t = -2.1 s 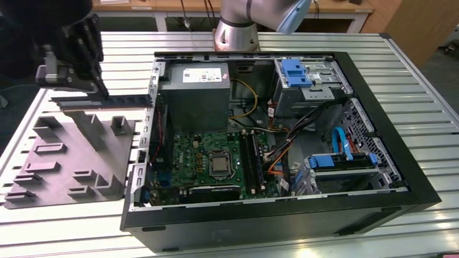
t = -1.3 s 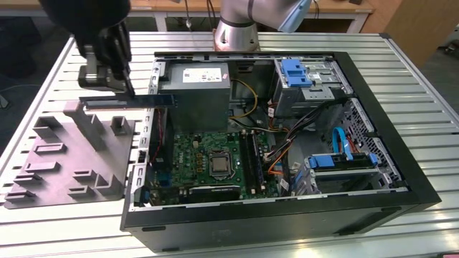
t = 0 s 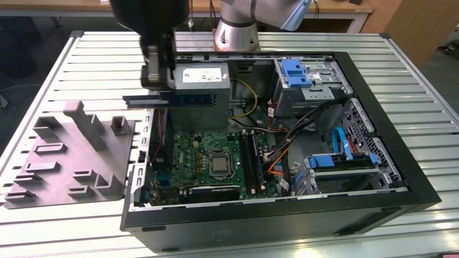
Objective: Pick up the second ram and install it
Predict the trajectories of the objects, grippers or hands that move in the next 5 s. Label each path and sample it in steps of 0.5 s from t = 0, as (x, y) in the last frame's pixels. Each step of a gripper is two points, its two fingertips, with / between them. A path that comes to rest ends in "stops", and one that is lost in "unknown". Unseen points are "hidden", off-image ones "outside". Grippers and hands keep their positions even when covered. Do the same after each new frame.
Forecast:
blue RAM stick: (170, 101) (185, 101) (199, 100) (212, 100) (223, 100) (228, 100) (230, 100) (229, 103) (229, 104) (228, 106) (227, 109)
gripper: (170, 102)/(170, 103) (185, 102)/(185, 103) (200, 101)/(200, 102) (213, 101)/(213, 102) (223, 101)/(223, 102) (229, 101)/(229, 101) (229, 101)/(229, 102) (229, 105)/(229, 105) (228, 105)/(229, 106) (228, 107)/(228, 107) (228, 110)/(228, 110)

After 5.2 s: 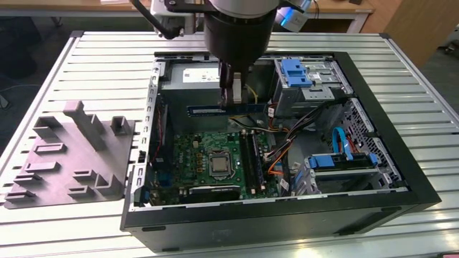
blue RAM stick: (227, 110) (226, 114) (226, 117) (226, 120) (226, 122) (226, 124) stops
gripper: (228, 111)/(228, 112) (228, 115)/(228, 116) (228, 119)/(228, 120) (228, 122)/(228, 123) (229, 124)/(229, 125) (229, 126)/(229, 127) stops

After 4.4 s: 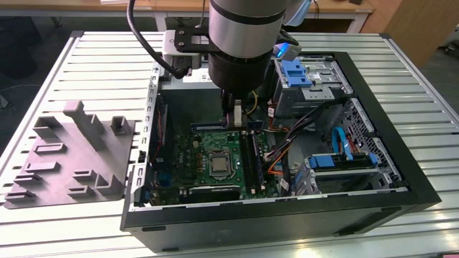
blue RAM stick: (227, 127) (228, 126) (229, 126) (230, 125) (231, 125) (232, 125) (234, 125) (235, 125) stops

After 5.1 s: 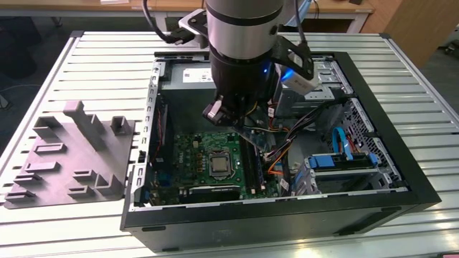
blue RAM stick: (238, 127) (239, 127) (240, 128) (240, 129) (241, 130) (241, 131) (242, 132) (242, 133) stops

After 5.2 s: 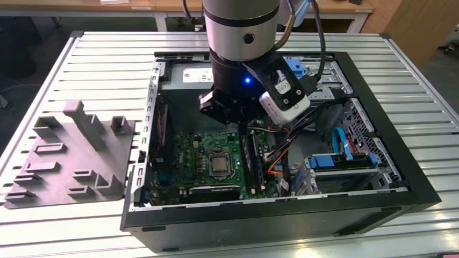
blue RAM stick: (243, 137) (242, 137) (240, 137) (240, 138) (241, 140) (242, 141) (243, 143) (244, 144) (246, 146) (248, 148) (251, 150)
gripper: (244, 134)/(243, 134) (242, 135)/(241, 135) (239, 135)/(239, 135) (240, 136)/(239, 136) (239, 137)/(239, 137) (239, 139)/(239, 139) (239, 140)/(239, 140) (241, 141)/(240, 141) (245, 142)/(244, 142) (247, 145)/(247, 145) (250, 145)/(249, 145)

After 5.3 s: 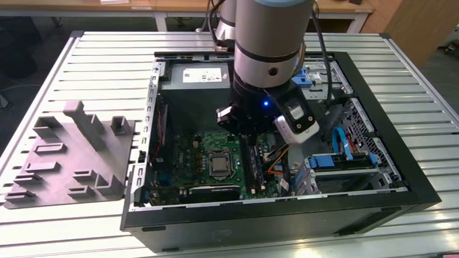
blue RAM stick: (252, 150) (253, 151) (253, 152) (253, 154) (252, 155) (252, 156) (252, 157) stops
gripper: (253, 145)/(253, 145) (254, 147)/(253, 147) (254, 147)/(253, 147) (253, 149)/(253, 149) (253, 150)/(252, 150) (253, 151)/(253, 151) (253, 152)/(252, 152) stops

